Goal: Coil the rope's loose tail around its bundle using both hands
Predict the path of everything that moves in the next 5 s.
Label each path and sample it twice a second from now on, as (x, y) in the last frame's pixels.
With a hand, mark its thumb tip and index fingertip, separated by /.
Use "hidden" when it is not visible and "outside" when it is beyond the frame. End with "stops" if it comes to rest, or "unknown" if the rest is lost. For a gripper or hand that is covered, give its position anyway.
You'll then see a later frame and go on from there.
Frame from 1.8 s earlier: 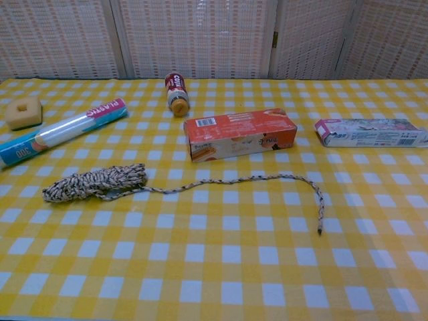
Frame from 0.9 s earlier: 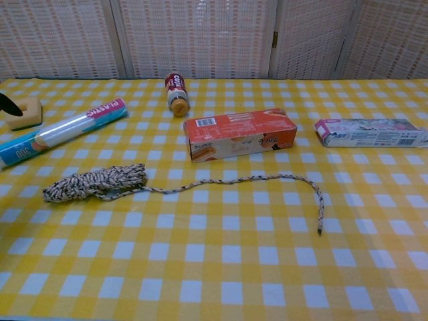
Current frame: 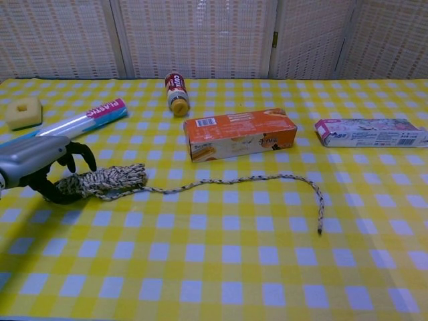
speckled rope bundle with tail: (120, 183) (121, 184) (128, 168) (135, 168) (138, 169) (135, 172) (135, 173) stops
left robot hand: (82, 195)/(94, 171) (90, 197)/(94, 176) (100, 181)/(103, 161) (106, 182)/(109, 161) (109, 184)/(113, 162) (106, 188)/(110, 165) (107, 189)/(110, 166) (107, 190)/(110, 167) (106, 191)/(109, 168) stops
right robot hand: outside outside outside outside (351, 188)/(340, 157) (324, 191)/(317, 162) (313, 195)/(306, 165) (334, 194)/(328, 164) (342, 195)/(339, 177) (343, 193)/(343, 185) (343, 191)/(345, 187)

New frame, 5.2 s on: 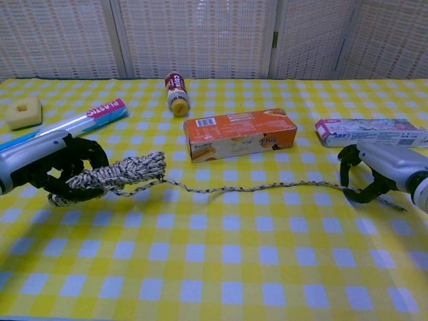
speckled rope bundle with tail: (133, 175) (134, 157) (167, 132) (212, 129) (233, 116) (177, 52) (152, 37) (140, 44) (152, 86) (183, 114) (210, 96)
left robot hand: (104, 192)/(107, 170) (108, 175)/(109, 152) (143, 148)/(143, 125) (192, 148)/(192, 123) (211, 137)/(214, 107) (173, 57)/(165, 38) (150, 40)/(137, 21) (138, 50)/(121, 30) (145, 98)/(136, 74) (170, 133)/(168, 103) (191, 118)/(187, 84)
right robot hand: (344, 191)/(345, 187) (339, 181)/(341, 177) (291, 121)/(292, 117) (227, 55)/(227, 50) (239, 41)/(240, 37) (294, 107)/(294, 102) (311, 155)/(311, 150) (304, 188)/(303, 184) (247, 109)/(246, 104) (208, 47)/(208, 41) (230, 53)/(228, 47)

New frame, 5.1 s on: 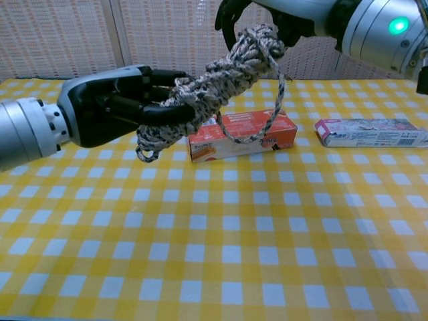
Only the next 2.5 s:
speckled rope bundle with tail: (215, 90) (199, 45) (173, 27) (161, 27) (146, 30) (125, 28)
left robot hand: (195, 112)/(191, 78) (190, 52)/(181, 39) (174, 12)/(173, 11) (161, 15)/(159, 9) (143, 33)/(132, 13) (122, 33)/(109, 7)
right robot hand: (237, 57)/(234, 51) (251, 93)/(249, 88) (266, 131)/(265, 127) (277, 145)/(276, 141) (305, 131)/(282, 98) outside

